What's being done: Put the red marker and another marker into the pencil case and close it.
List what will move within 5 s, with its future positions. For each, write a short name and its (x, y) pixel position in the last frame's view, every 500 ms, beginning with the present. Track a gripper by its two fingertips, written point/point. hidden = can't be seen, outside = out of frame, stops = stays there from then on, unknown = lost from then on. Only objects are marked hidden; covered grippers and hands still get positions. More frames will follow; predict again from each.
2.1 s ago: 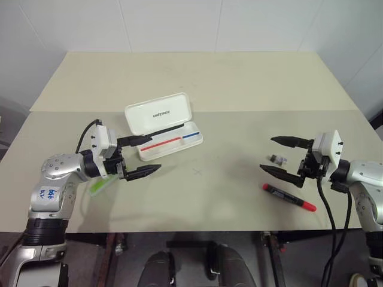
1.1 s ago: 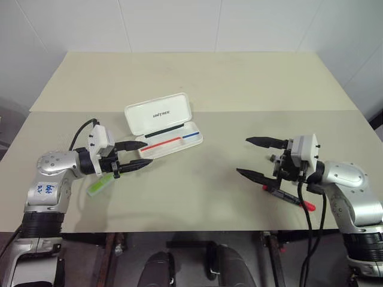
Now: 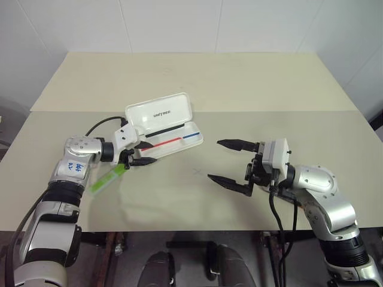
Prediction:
white pencil case: (164, 127) (164, 127) (168, 127) (179, 133) (204, 154) stops
left gripper: (154, 146)/(157, 160) (159, 154)/(160, 167) (158, 154)/(160, 162) (163, 160)/(164, 164) (179, 179)/(180, 184) (180, 181)/(180, 189) (183, 177)/(181, 200) (186, 171)/(185, 197) (189, 170)/(187, 197) (192, 162)/(191, 191) (184, 149)/(180, 184)
right gripper: (217, 142)/(207, 175) (215, 136)/(206, 170) (215, 133)/(207, 169) (217, 133)/(210, 169) (225, 138)/(217, 173) (234, 144)/(226, 180) (232, 142)/(223, 177) (229, 142)/(220, 177) (231, 141)/(222, 175) (249, 145)/(238, 175) (291, 175)/(275, 195)

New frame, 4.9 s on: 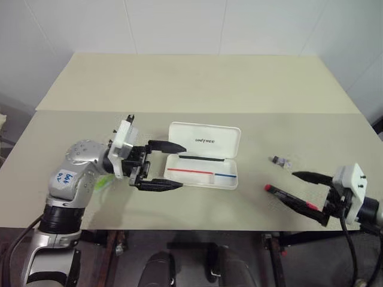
white pencil case: (202, 155) (202, 155) (202, 155) (199, 156) (197, 156) (197, 156) (195, 156) stops
red and black marker: (291, 199) (291, 199) (291, 199) (267, 181) (215, 162) (195, 159) (197, 161) stops
green highlighter: (111, 179) (111, 179) (111, 179) (108, 181) (107, 182) (106, 182) (103, 183) (101, 184) stops
left gripper: (187, 150)/(183, 185) (175, 146)/(170, 180) (168, 143)/(162, 176) (163, 145)/(160, 177) (155, 147)/(155, 177) (155, 147)/(156, 179) (157, 146)/(159, 177) (156, 146)/(159, 178) (102, 157)/(119, 182) (81, 175)/(99, 194) (92, 175)/(109, 192)
right gripper: (291, 173)/(275, 194) (289, 182)/(278, 200) (286, 191)/(281, 198) (264, 176)/(260, 183) (211, 157)/(209, 165) (190, 154)/(189, 164) (188, 147)/(187, 167) (185, 143)/(184, 174) (199, 132)/(195, 166) (206, 125)/(201, 157) (210, 138)/(208, 174)

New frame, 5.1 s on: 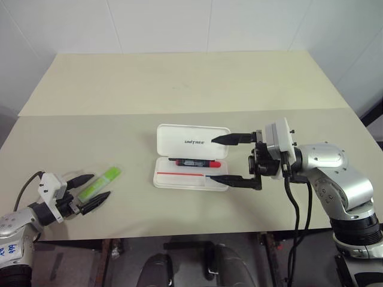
green highlighter: (99, 184) (94, 181) (113, 179) (141, 160) (161, 161) (173, 170) (184, 179) (183, 179) (182, 179) (180, 178) (178, 179)
small gray eraser: hidden hidden hidden hidden hidden hidden (275, 161) (274, 161) (272, 160) (269, 158) (263, 157)
left gripper: (95, 175)/(111, 192) (95, 175)/(103, 181) (114, 173)/(121, 180) (141, 155)/(147, 166) (162, 156)/(165, 168) (174, 164)/(175, 178) (186, 172)/(184, 187) (185, 156)/(182, 182) (184, 141)/(181, 172) (180, 137)/(177, 169) (177, 135)/(174, 168)
right gripper: (211, 141)/(209, 177) (211, 146)/(213, 186) (211, 143)/(212, 182) (214, 143)/(212, 180) (221, 143)/(215, 179) (227, 142)/(219, 178) (233, 142)/(223, 177) (255, 145)/(243, 174) (281, 149)/(269, 169) (274, 151)/(266, 164) (262, 153)/(258, 159)

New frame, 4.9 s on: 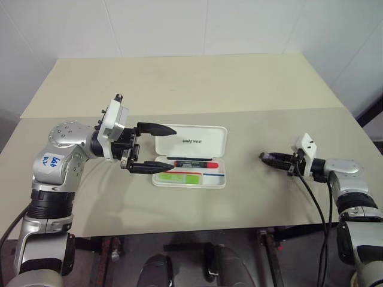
small gray eraser: (267, 157) (248, 156) (221, 174) (211, 179) (212, 182) stops
left gripper: (177, 133)/(175, 166) (175, 142)/(173, 174) (174, 148)/(173, 179) (173, 150)/(173, 180) (173, 150)/(173, 181) (173, 148)/(174, 178) (157, 143)/(162, 171) (150, 155)/(152, 164) (146, 139)/(147, 142) (145, 119)/(146, 122) (156, 127)/(157, 129)
right gripper: (266, 153)/(262, 160) (246, 152)/(243, 159) (220, 170)/(218, 178) (211, 175)/(208, 183) (208, 173)/(208, 186) (202, 155)/(205, 184) (256, 141)/(248, 168) (261, 140)/(251, 167) (259, 141)/(250, 169) (256, 141)/(247, 169) (253, 139)/(244, 167)

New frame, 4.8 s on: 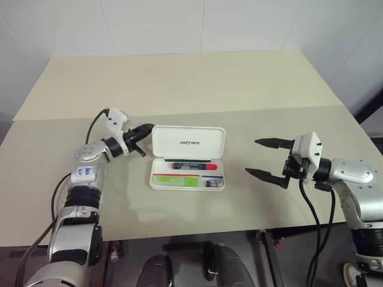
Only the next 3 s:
white pencil case: (187, 158) (188, 164) (188, 171) (188, 175) stops
left gripper: (153, 124)/(154, 127) (161, 130)/(161, 132) (172, 146)/(172, 149) (178, 166)/(178, 169) (173, 169)/(174, 171) (166, 161)/(166, 163) (160, 157)/(160, 160)
right gripper: (254, 141)/(245, 169) (251, 135)/(242, 163) (247, 146)/(242, 177) (244, 151)/(242, 183) (244, 148)/(242, 181) (246, 150)/(242, 180) (250, 150)/(245, 179)

